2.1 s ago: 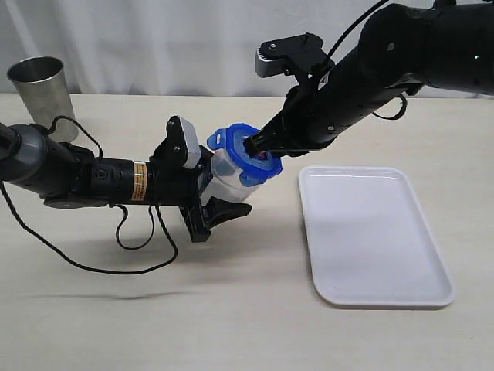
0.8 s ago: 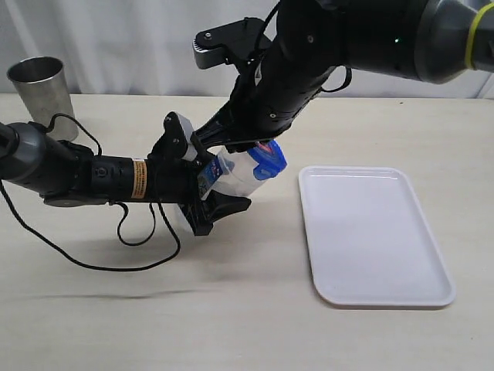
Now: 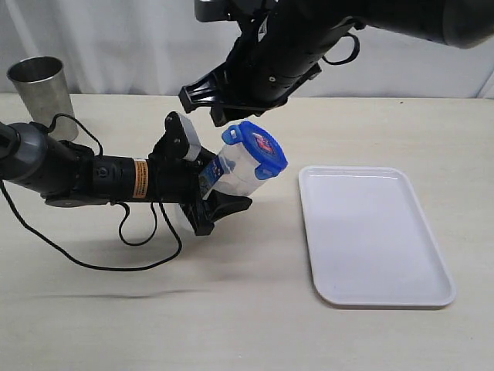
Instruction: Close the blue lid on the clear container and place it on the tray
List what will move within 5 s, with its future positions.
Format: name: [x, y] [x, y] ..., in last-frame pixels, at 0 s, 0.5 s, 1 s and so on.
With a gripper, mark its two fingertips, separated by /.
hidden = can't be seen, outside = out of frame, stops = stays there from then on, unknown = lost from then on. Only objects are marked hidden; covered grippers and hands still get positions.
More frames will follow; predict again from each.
clear plastic container: [224, 182] [222, 181] [221, 180] [223, 180] [232, 178] [240, 173] [242, 167] [248, 167] [259, 172] [281, 165] [306, 154]
blue lid: [260, 148] [259, 147] [257, 146] [255, 145] [255, 139] [255, 130] [254, 122] [258, 118] [268, 119] [297, 118] [331, 117]
robot's left gripper: [235, 170]/[250, 204] [234, 169]/[250, 202] [233, 168]/[249, 201] [237, 167]/[251, 201] [247, 162]/[260, 199] [255, 152]/[267, 190] [253, 146]/[267, 182] [252, 142]/[267, 176] [266, 153]/[282, 182] [274, 154]/[290, 186] [295, 152]/[312, 187]
robot's right gripper: [212, 116]/[238, 109] [224, 141]/[245, 134] [223, 148]/[238, 137] [212, 114]/[232, 102] [299, 69]/[303, 66] [473, 73]/[478, 70] outside outside outside outside outside

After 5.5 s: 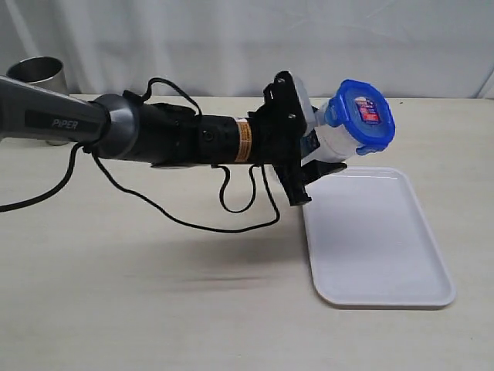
clear plastic container: [330, 144] [333, 153] [335, 158] [338, 161] [327, 155] [334, 158] [374, 122] [400, 143] [398, 180] [389, 183] [387, 185]
blue lid: [364, 115] [367, 181] [363, 201] [357, 211] [344, 202] [355, 207] [429, 110] [432, 91] [416, 125] [405, 134] [401, 138]
robot's left gripper: [332, 121]/[346, 166] [350, 132]/[324, 170] [356, 141]/[321, 171] [365, 149]/[323, 169] [349, 140]/[307, 160] [354, 144]/[313, 168] [381, 102]/[387, 154] [418, 127]/[445, 164] [397, 158]/[421, 190] [391, 164]/[416, 193] [392, 164]/[417, 195]

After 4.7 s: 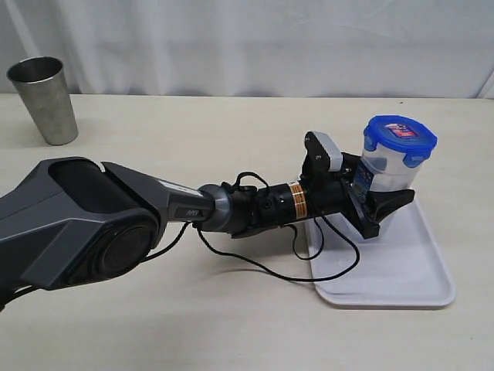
clear plastic container: [386, 184] [381, 190] [377, 192] stops
blue lid: [401, 137] [395, 147] [391, 147] stops
robot's left gripper: [391, 164]/[416, 193] [388, 158]/[423, 201] [367, 167]/[388, 213] [317, 143]/[338, 181] [344, 130]/[344, 131] [272, 91]/[272, 91] [167, 74]/[167, 74] outside outside outside outside

